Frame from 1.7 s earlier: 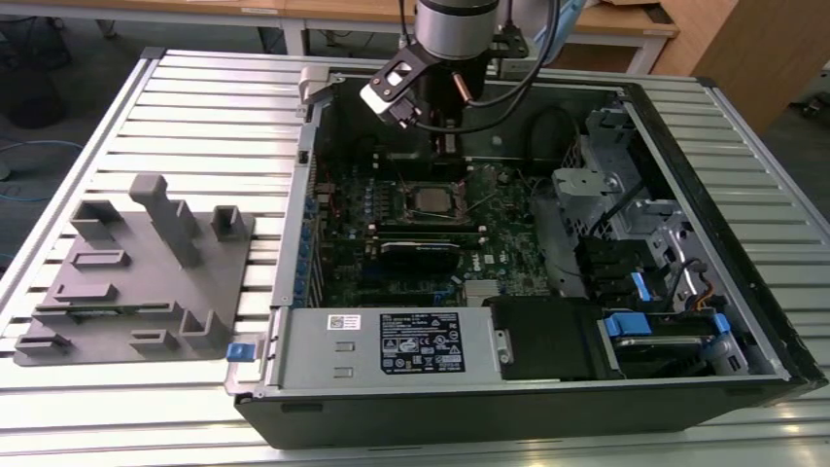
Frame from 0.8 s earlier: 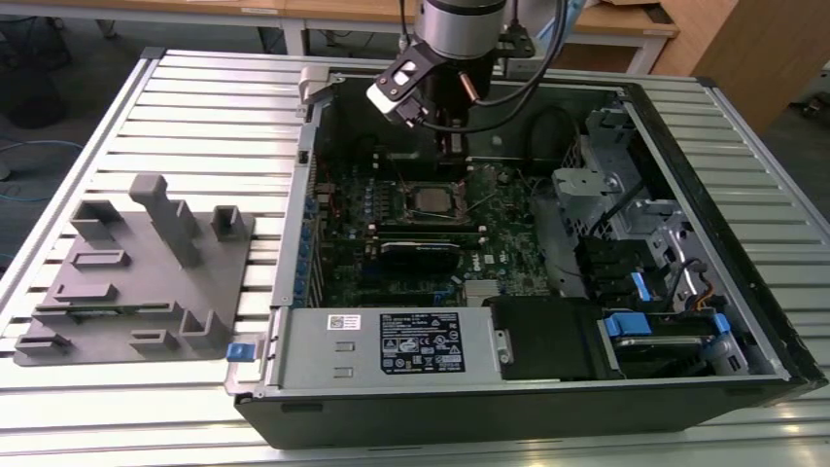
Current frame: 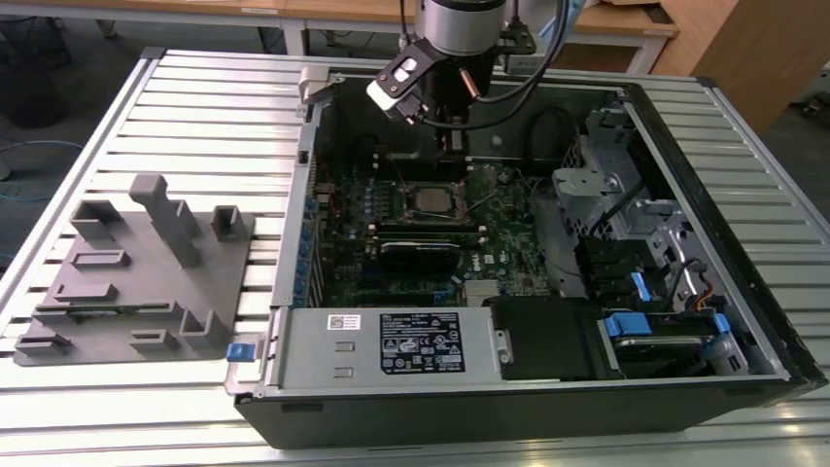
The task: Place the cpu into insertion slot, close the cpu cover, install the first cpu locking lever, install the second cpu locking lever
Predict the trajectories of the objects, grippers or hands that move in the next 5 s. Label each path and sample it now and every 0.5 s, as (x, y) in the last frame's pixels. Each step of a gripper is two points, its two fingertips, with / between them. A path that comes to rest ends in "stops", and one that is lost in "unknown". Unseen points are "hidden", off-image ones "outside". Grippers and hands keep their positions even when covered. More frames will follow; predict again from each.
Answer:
gripper: (445, 182)/(445, 182) (445, 182)/(445, 182) (448, 182)/(448, 182) (450, 182)/(450, 182) (451, 182)/(451, 182) (453, 182)/(452, 182) (456, 182)/(456, 182) (461, 182)/(461, 181) (466, 182)/(466, 181) (471, 182)/(471, 181) (475, 182)/(475, 181)

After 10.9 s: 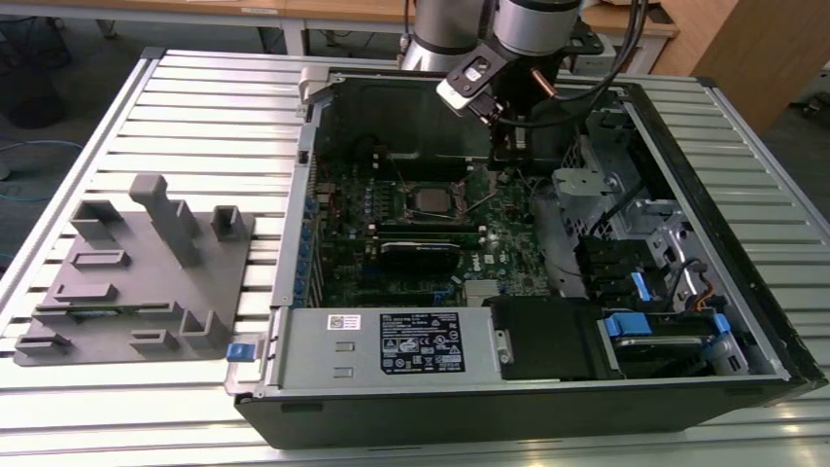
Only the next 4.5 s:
gripper: (496, 179)/(496, 179) (500, 179)/(500, 179) (507, 179)/(507, 179) (511, 180)/(511, 180) (511, 184)/(511, 183) stops

